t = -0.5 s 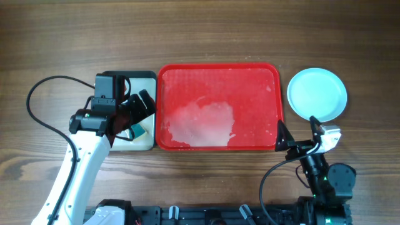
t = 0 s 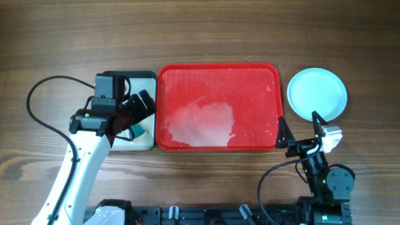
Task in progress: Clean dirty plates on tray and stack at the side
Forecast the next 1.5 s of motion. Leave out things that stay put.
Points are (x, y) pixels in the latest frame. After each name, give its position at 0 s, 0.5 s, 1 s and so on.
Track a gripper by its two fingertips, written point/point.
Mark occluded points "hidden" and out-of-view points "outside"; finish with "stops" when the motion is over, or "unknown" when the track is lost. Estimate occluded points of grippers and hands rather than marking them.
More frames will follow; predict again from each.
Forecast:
robot's left gripper: (126, 117)/(153, 103) (109, 113)/(137, 102) (108, 121)/(135, 117) (109, 120)/(136, 117)

